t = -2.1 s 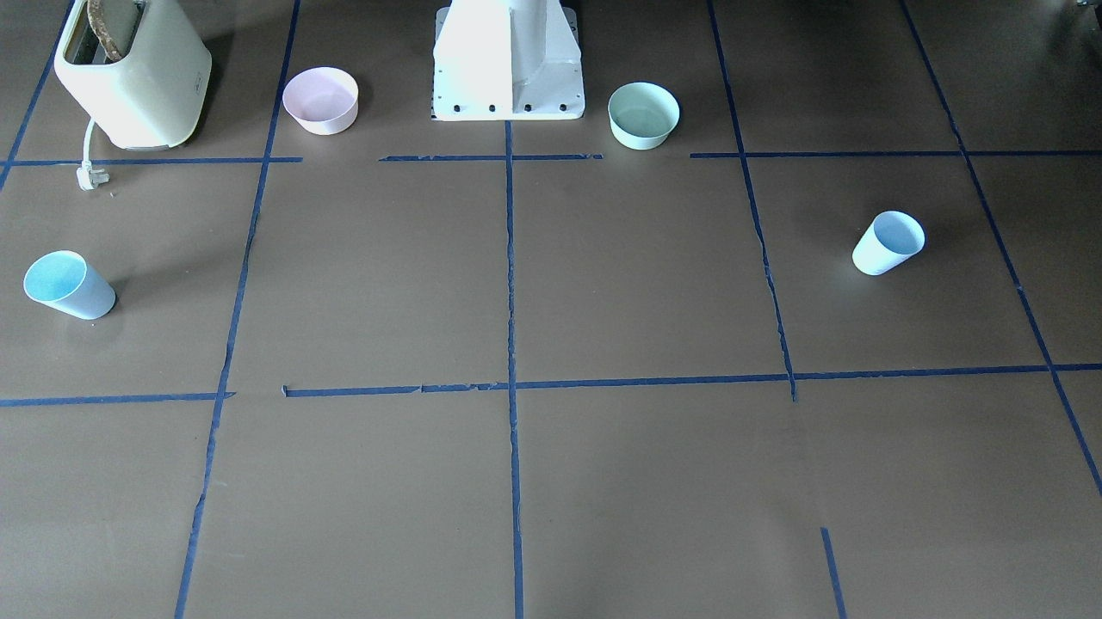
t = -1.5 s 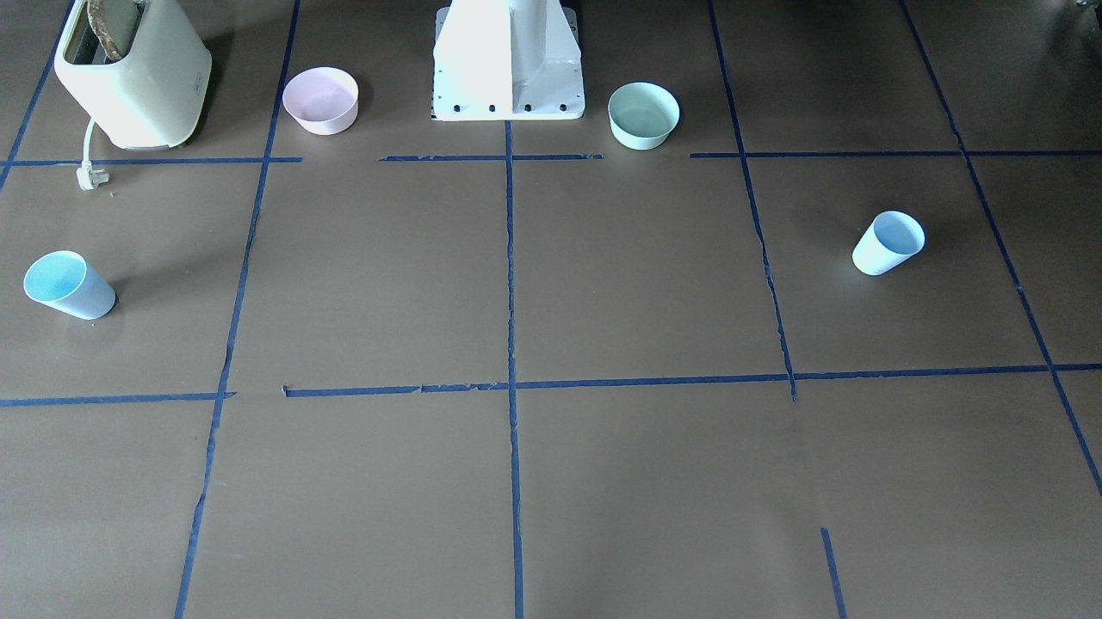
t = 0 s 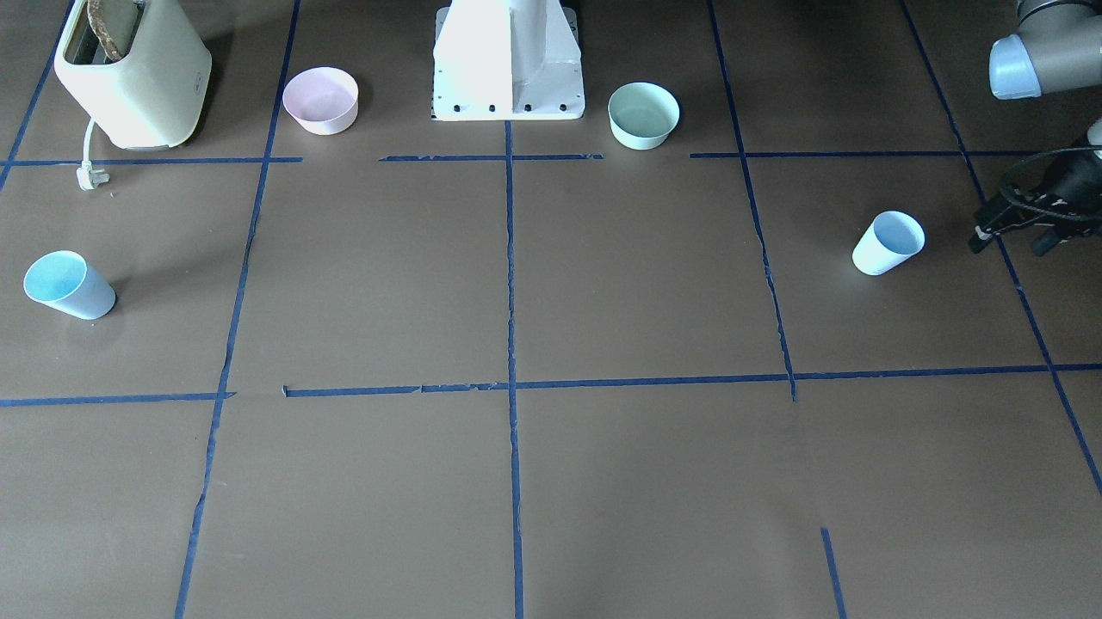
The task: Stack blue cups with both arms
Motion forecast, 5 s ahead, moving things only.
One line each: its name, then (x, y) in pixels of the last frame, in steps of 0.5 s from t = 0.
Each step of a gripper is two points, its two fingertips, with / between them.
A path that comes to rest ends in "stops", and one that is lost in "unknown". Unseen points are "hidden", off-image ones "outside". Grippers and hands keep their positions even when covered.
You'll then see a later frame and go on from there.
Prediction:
pale blue cup: (889, 242) (889, 242) (889, 242) (886, 241) (878, 240) (838, 246) (734, 254) (610, 252) (518, 252) stops
robot's left gripper: (1025, 255)/(967, 252) (959, 251)/(904, 249) (945, 239)/(892, 238) (931, 239)/(887, 238) (898, 241)/(894, 241) (865, 242)/(863, 242) (719, 251)/(717, 251) (579, 237)/(576, 237) (536, 247)/(534, 247) (537, 245)/(520, 246) (579, 239)/(520, 242)

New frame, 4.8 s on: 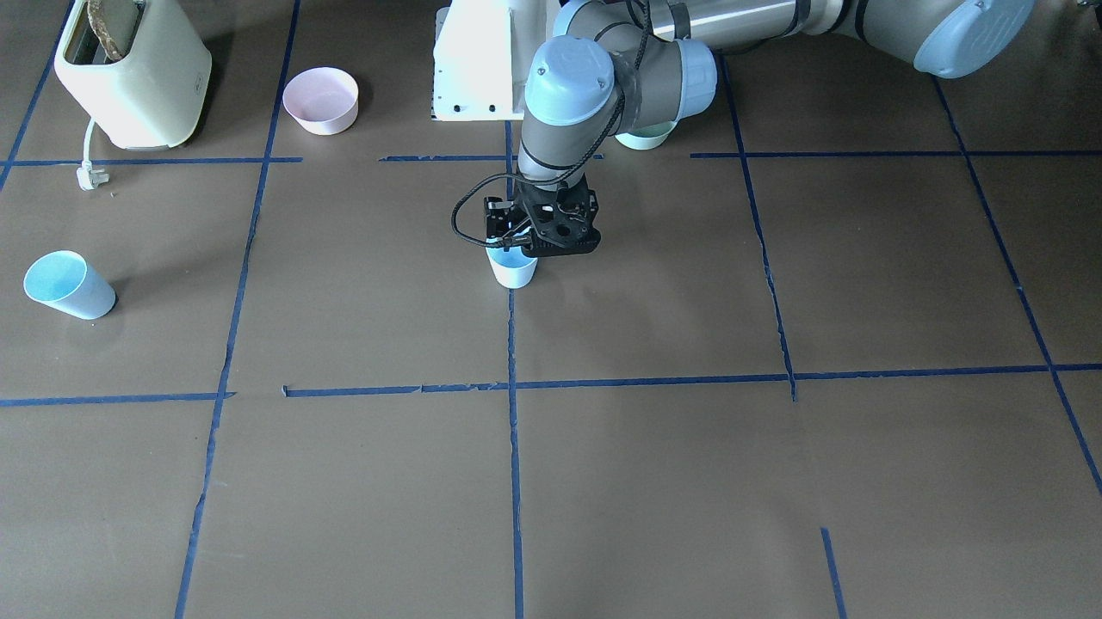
light blue cup: (69, 285) (69, 285) (69, 285) (69, 285) (69, 285) (69, 285) (69, 285) (72, 285) (79, 282) (190, 294) (310, 276)
robot's left gripper: (553, 240)/(509, 243) (674, 237)/(611, 234) (938, 257)/(867, 242) outside/(1090, 198) outside stops
robot's right gripper: outside outside outside outside outside (27, 277)/outside (59, 280)/outside (69, 286)/(32, 291) (67, 292)/(65, 293) (149, 316)/(147, 316) (320, 284)/(318, 284)

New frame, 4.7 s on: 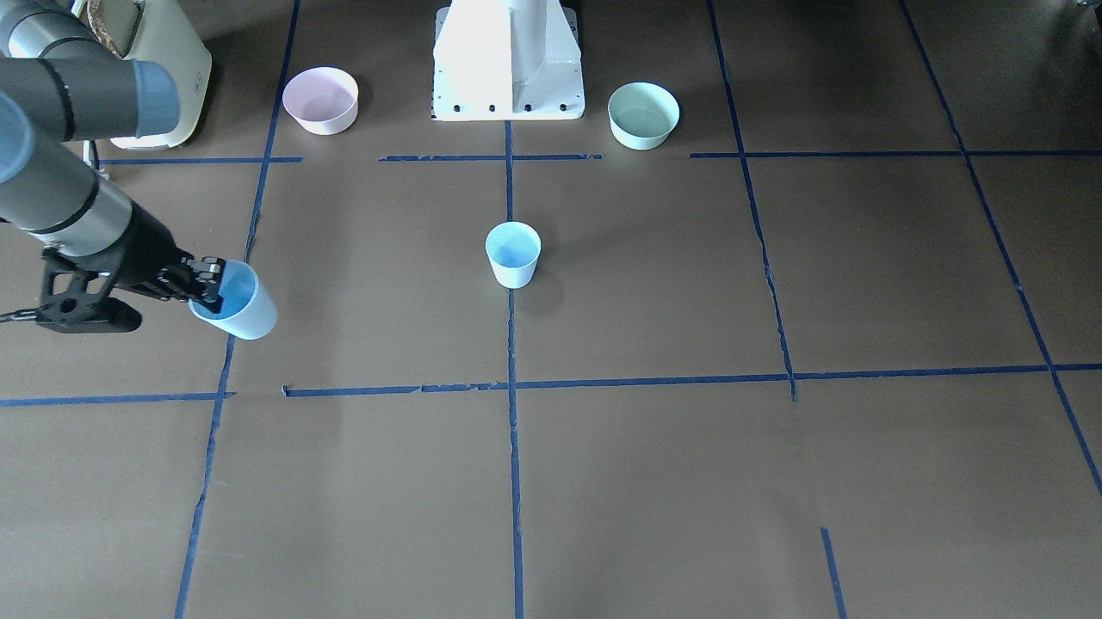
light blue cup: (234, 299) (360, 260) (485, 221) (511, 225) (511, 241) stops
robot's right gripper: (218, 307)/(216, 307) (384, 263)/(382, 263) (480, 219)/(478, 219) (493, 216)/(491, 216) (503, 226)/(472, 220) (486, 242)/(422, 235) (268, 308)/(193, 315) (10, 290)/outside outside outside outside

